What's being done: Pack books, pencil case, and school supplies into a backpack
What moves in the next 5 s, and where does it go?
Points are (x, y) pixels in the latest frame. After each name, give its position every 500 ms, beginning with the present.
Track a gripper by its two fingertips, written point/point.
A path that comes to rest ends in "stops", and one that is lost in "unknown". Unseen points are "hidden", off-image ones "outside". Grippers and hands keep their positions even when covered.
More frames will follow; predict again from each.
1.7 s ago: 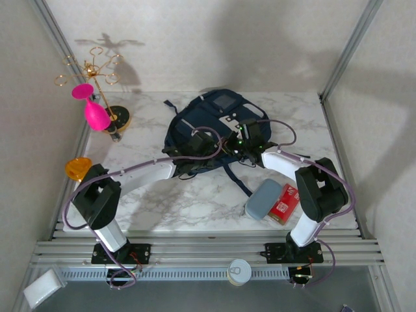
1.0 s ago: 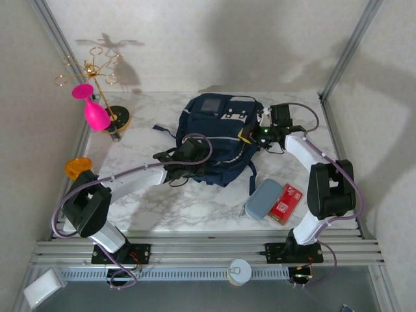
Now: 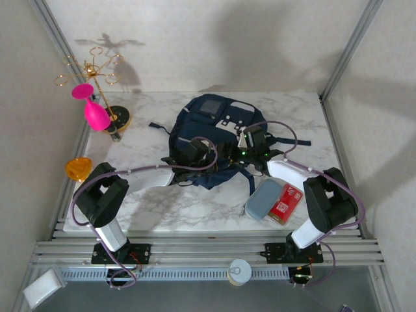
navy blue backpack: (216, 139) (214, 139) (213, 139) (214, 139) (215, 139) (215, 139) (213, 139) (209, 138) stops
left gripper: (217, 164)/(215, 170) (189, 159)/(187, 166) (186, 162)/(186, 168) (192, 165)/(192, 170) (199, 167)/(199, 172) (206, 168)/(205, 173) (206, 170)/(204, 175) (200, 173)/(198, 178) (208, 170)/(206, 176) (220, 166)/(218, 172) (203, 167)/(203, 173)
right gripper: (218, 153)/(227, 160) (213, 143)/(225, 154) (205, 145)/(214, 153) (205, 147)/(212, 152) (210, 145)/(216, 151) (215, 144)/(219, 149) (212, 141)/(216, 145) (205, 137)/(209, 140) (209, 141)/(213, 145) (216, 148)/(221, 153) (218, 143)/(226, 151)

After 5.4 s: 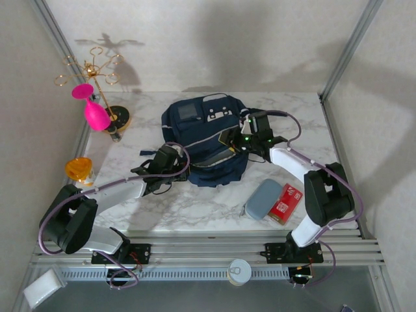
light blue pencil case: (263, 199) (263, 199) (263, 199) (263, 199) (263, 199) (263, 199) (262, 196) (261, 193) (263, 179) (263, 170) (264, 169)
left gripper: (190, 167)/(190, 174) (190, 166)/(190, 172) (179, 153)/(180, 160) (176, 150)/(177, 156) (216, 182)/(215, 190) (247, 193)/(244, 203) (253, 193)/(249, 204) (254, 194)/(250, 205) (235, 170)/(231, 179) (221, 164)/(214, 173) (225, 161)/(218, 169)
right gripper: (219, 140)/(229, 148) (207, 150)/(213, 154) (208, 143)/(213, 148) (208, 145)/(214, 150) (241, 170)/(247, 176) (257, 192)/(265, 198) (259, 196)/(266, 202) (261, 196)/(266, 203) (263, 185)/(269, 191) (263, 175)/(269, 181) (264, 174)/(270, 181)

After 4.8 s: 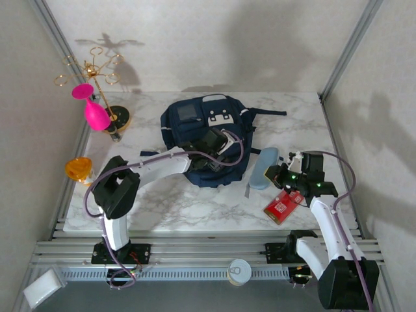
navy blue backpack: (207, 138) (207, 138) (207, 138) (206, 135) (205, 132) (205, 130) (208, 133) (222, 146) (223, 146) (220, 146) (220, 146)
light blue pencil case: (264, 168) (263, 169) (263, 168) (263, 167) (264, 166) (263, 164) (256, 152) (240, 138) hidden hidden hidden
left gripper: (224, 162)/(217, 171) (226, 158)/(219, 166) (218, 161)/(213, 166) (220, 159)/(215, 164) (222, 157)/(217, 161) (224, 152)/(220, 157) (229, 140)/(225, 145) (237, 135)/(234, 139) (233, 132)/(230, 136) (232, 132)/(229, 136) (241, 138)/(237, 147)
right gripper: (265, 174)/(270, 181) (264, 174)/(270, 181) (264, 174)/(270, 180) (264, 173)/(270, 179) (264, 172)/(270, 179) (264, 170)/(270, 176) (257, 158)/(263, 164) (242, 140)/(247, 147) (238, 138)/(243, 145) (232, 141)/(238, 147) (255, 146)/(260, 155)

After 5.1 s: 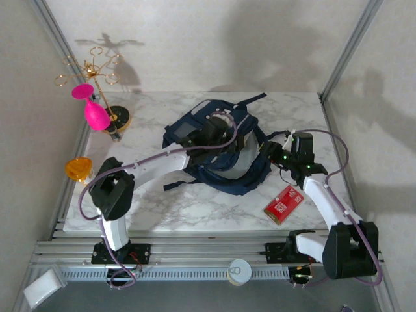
navy blue backpack: (220, 146) (220, 146) (223, 145) (227, 143) (227, 143) (227, 143) (227, 143) (227, 143) (226, 142) (225, 141) (222, 140)
left gripper: (243, 139)/(239, 150) (203, 136)/(206, 145) (198, 145)/(202, 152) (207, 147)/(210, 154) (206, 148)/(209, 154) (205, 149)/(207, 155) (203, 151)/(205, 157) (202, 150)/(204, 155) (198, 144)/(201, 149) (194, 138)/(197, 143) (200, 151)/(205, 157)
right gripper: (261, 148)/(266, 157) (242, 166)/(253, 176) (240, 153)/(250, 161) (238, 136)/(244, 142) (219, 149)/(225, 156) (202, 159)/(207, 167) (194, 157)/(199, 165) (197, 158)/(202, 166) (204, 160)/(209, 170) (212, 163)/(216, 173) (213, 166)/(216, 179)

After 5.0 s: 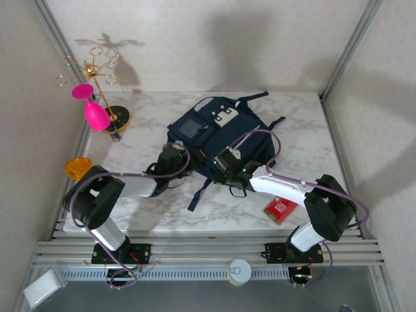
navy blue backpack: (222, 140) (222, 140) (214, 140) (213, 140) (213, 139) (212, 139) (212, 139) (211, 139) (207, 138) (203, 137) (201, 136)
left gripper: (200, 151)/(205, 157) (211, 160)/(213, 166) (192, 146)/(196, 152) (190, 147)/(194, 153) (189, 148)/(193, 154) (190, 149)/(194, 155) (194, 152)/(199, 157) (196, 153)/(202, 157) (194, 153)/(200, 157) (193, 153)/(199, 157) (188, 155)/(194, 159)
right gripper: (213, 166)/(216, 179) (214, 171)/(216, 182) (224, 174)/(224, 183) (222, 172)/(222, 180) (220, 170)/(221, 178) (217, 169)/(218, 177) (211, 170)/(212, 179) (208, 169)/(209, 178) (207, 167)/(209, 176) (206, 164)/(209, 173) (212, 159)/(215, 167)

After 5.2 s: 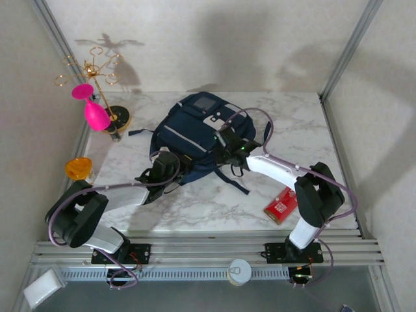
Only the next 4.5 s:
navy blue backpack: (200, 136) (200, 136) (199, 136) (198, 136) (197, 142) (202, 147) (214, 148) (220, 150) (217, 152) (216, 153)
left gripper: (186, 156)/(192, 161) (187, 152)/(193, 158) (189, 149)/(194, 155) (192, 149)/(196, 155) (185, 149)/(190, 155) (185, 146)/(190, 153) (195, 140)/(199, 147) (195, 138)/(199, 145) (200, 154)/(204, 161) (206, 158)/(209, 163)
right gripper: (215, 156)/(218, 164) (214, 149)/(217, 155) (212, 141)/(216, 146) (211, 139)/(216, 144) (206, 147)/(211, 152) (205, 155)/(210, 160) (212, 156)/(217, 162) (212, 154)/(217, 160) stops

